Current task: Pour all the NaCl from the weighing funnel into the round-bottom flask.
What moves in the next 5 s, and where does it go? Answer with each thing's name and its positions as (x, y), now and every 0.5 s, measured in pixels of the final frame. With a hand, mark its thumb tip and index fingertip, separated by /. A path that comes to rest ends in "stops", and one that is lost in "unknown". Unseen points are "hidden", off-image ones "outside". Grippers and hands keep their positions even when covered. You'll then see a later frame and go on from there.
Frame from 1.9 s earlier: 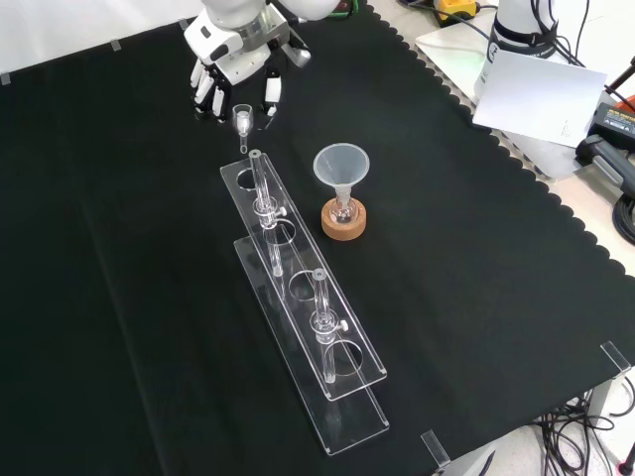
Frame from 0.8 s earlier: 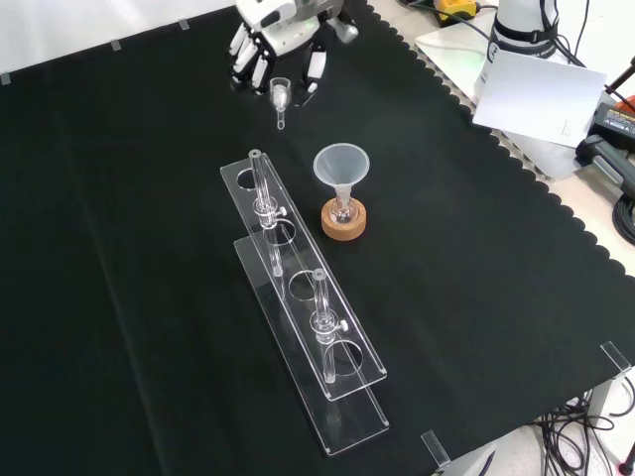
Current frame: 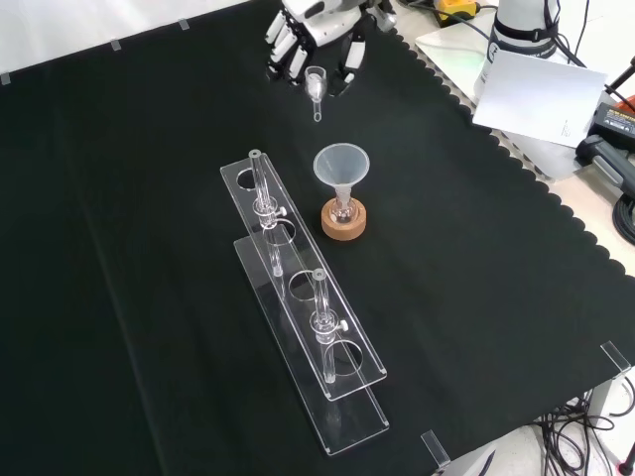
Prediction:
glass weighing funnel: (316, 89) (330, 100) (329, 110) (329, 113) (331, 112) (333, 113) (334, 113) (333, 110) (333, 111) (344, 105) (339, 104)
five-fingered robot hand: (337, 90)/(294, 82) (353, 102)/(310, 97) (352, 110)/(309, 108) (352, 113)/(309, 113) (354, 111)/(310, 112) (355, 112)/(311, 114) (355, 111)/(311, 113) (353, 108)/(311, 111) (354, 108)/(311, 113) (365, 101)/(321, 102) (360, 99)/(316, 103)

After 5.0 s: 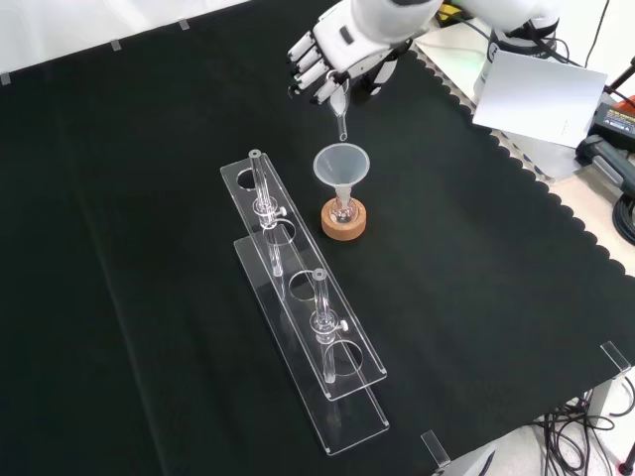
glass weighing funnel: (339, 104) (336, 107) (334, 111) (334, 114) (337, 117) stops
five-fingered robot hand: (360, 99)/(316, 103) (357, 103)/(313, 108) (354, 107)/(310, 112) (354, 109)/(310, 116) (356, 111)/(313, 119) stops

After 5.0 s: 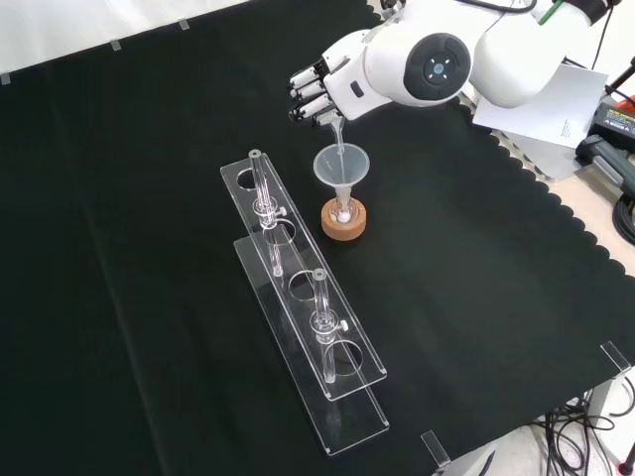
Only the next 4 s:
glass weighing funnel: (336, 119) (335, 119) (336, 121) (337, 124) (338, 125) (338, 124) (334, 120) (328, 114) (322, 103)
five-fingered robot hand: (355, 111)/(314, 123) (354, 111)/(314, 125) (354, 112)/(316, 129) (355, 114)/(319, 133) (356, 115)/(319, 135) (356, 114)/(319, 134) (353, 111)/(314, 129) (347, 106)/(306, 118) (345, 96)/(301, 103)

